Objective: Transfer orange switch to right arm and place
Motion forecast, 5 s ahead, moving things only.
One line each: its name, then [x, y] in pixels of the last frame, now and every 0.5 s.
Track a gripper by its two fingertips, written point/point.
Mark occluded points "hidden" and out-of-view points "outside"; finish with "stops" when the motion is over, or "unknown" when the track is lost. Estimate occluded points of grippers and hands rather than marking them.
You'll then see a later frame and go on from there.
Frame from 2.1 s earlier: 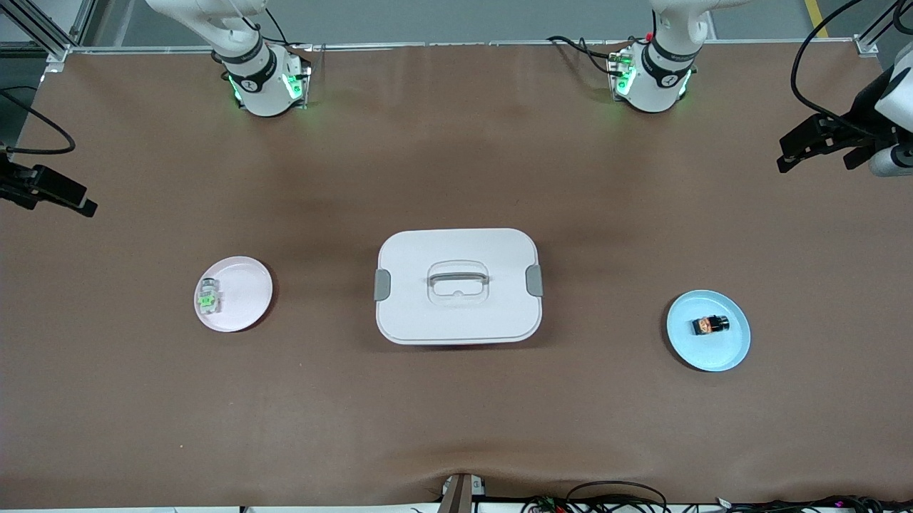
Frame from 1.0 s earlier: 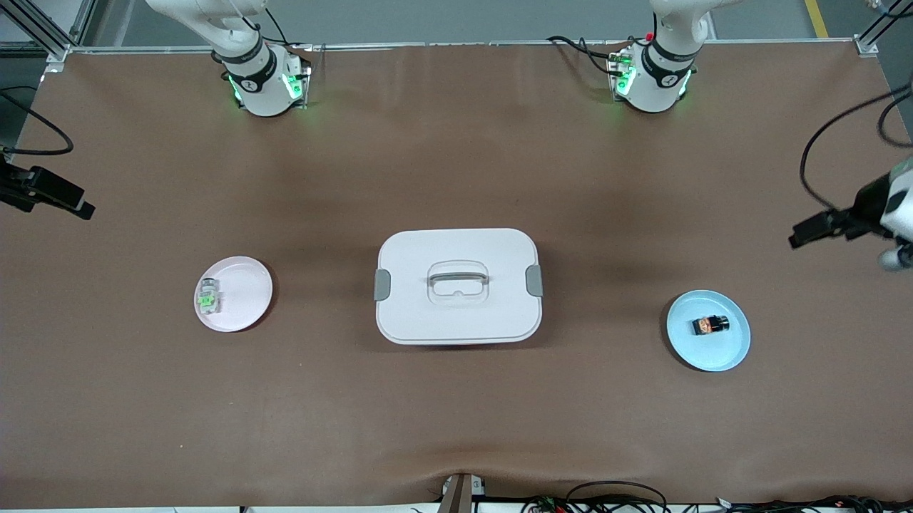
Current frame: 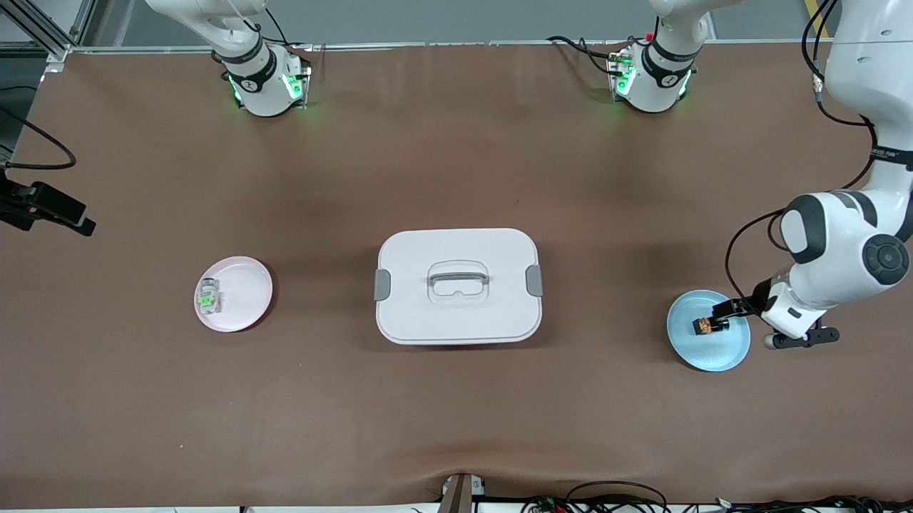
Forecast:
orange and black switch: [710, 325] [710, 325] [710, 325] [710, 325] [701, 319] [671, 302] [641, 284] [592, 265] [527, 244] [474, 227] [456, 222]
robot's left gripper: [717, 316]/[755, 311] [700, 321]/[737, 318] [696, 326]/[733, 322] [695, 327]/[727, 324] [701, 330]/[728, 326] [689, 314]/[715, 305] [639, 291]/[663, 274] [579, 267]/[601, 244] [511, 243]/[531, 215] [464, 239]/[482, 209] [447, 235]/[464, 204]
robot's right gripper: [34, 225]/[90, 230] [34, 225]/[90, 230] [35, 228]/[91, 234] [39, 232]/[96, 237] [35, 232]/[92, 237] [34, 231]/[91, 236] [42, 236]/[97, 242] [95, 243]/[139, 246] [230, 206]/[256, 209] [369, 165]/[397, 164] [404, 176]/[437, 180]

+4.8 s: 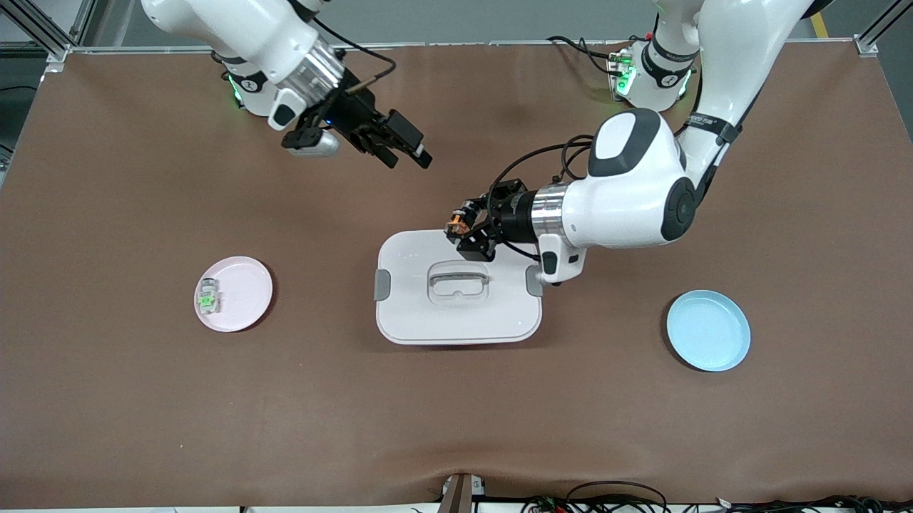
orange and black switch: [459, 224] [451, 220] [444, 215] [444, 215] [437, 217] [429, 219] [421, 221] [421, 221] [421, 222] [414, 228] [405, 238]
robot's left gripper: [450, 237]/[467, 206] [441, 230]/[459, 200] [434, 224]/[453, 194] [434, 224]/[453, 194] [434, 224]/[452, 194] [444, 241]/[466, 200] [513, 291]/[533, 250] [603, 314]/[640, 287] [680, 320]/[725, 299] [733, 282]/[789, 264] [748, 258]/[808, 240]
robot's right gripper: [396, 165]/[427, 165] [412, 185]/[445, 191] [425, 203]/[459, 210] [436, 216]/[459, 222] [446, 218]/[458, 221] [446, 220]/[458, 223] [431, 222]/[446, 221] [431, 222]/[446, 221] [417, 224]/[433, 221] [417, 224]/[433, 221] [405, 239]/[421, 235]

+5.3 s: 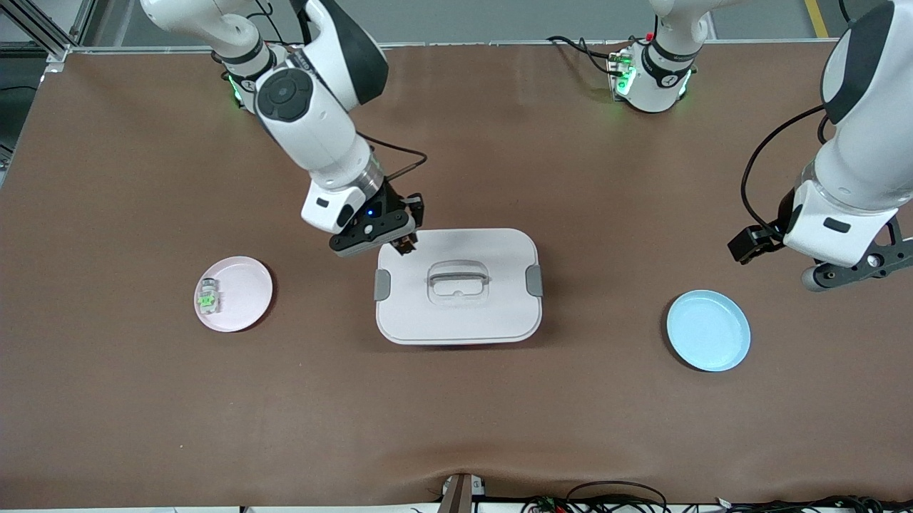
orange and black switch: [404, 242] [318, 269] [241, 286] [206, 295] [217, 294] [236, 297] stops
robot's left gripper: [744, 258]/[803, 240] [748, 258]/[807, 239] [754, 258]/[813, 239] [774, 254]/[835, 241] [802, 249]/[863, 240] [789, 236]/[849, 227] [777, 193]/[838, 188] [786, 177]/[850, 174] [770, 153]/[833, 154] [773, 143]/[835, 144] [775, 142]/[838, 144]
robot's right gripper: [397, 245]/[413, 239] [306, 274]/[320, 262] [225, 294]/[235, 279] [194, 309]/[202, 294] [208, 302]/[215, 289] [232, 308]/[238, 295] [235, 305]/[239, 292] [236, 307]/[240, 294] [238, 306]/[242, 293] [231, 315]/[241, 280] [200, 308]/[214, 269]

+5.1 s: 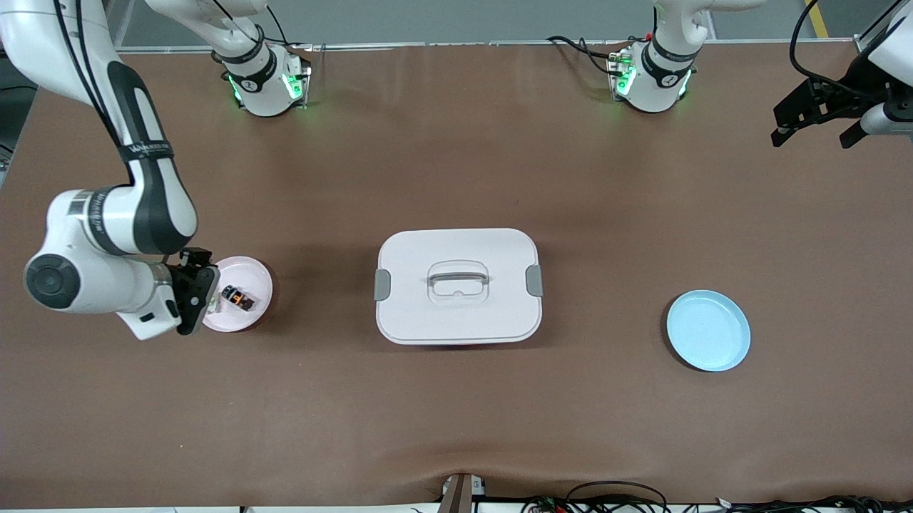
robot's right gripper: [196, 307]/[212, 267] [175, 300]/[210, 269] [150, 297]/[196, 278] [103, 274]/[153, 283] [94, 270]/[145, 285] [77, 237]/[128, 251] [46, 223]/[100, 232] [38, 185]/[89, 196] [42, 177]/[95, 187] [59, 180]/[110, 189] [67, 180]/[117, 190]

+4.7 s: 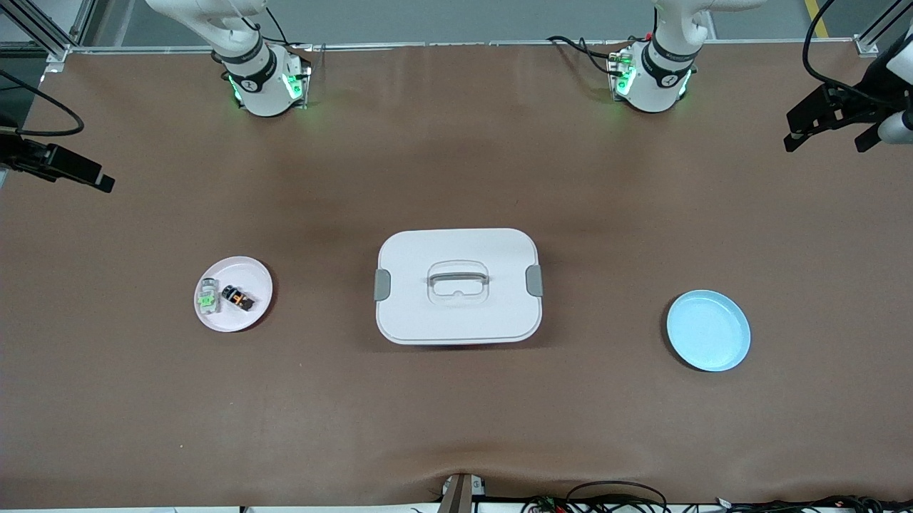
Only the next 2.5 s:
robot's right gripper: [60, 177]/[111, 186] [69, 177]/[118, 187] [69, 173]/[119, 182] [65, 174]/[122, 181] [54, 183]/[114, 183] [35, 184]/[95, 184]

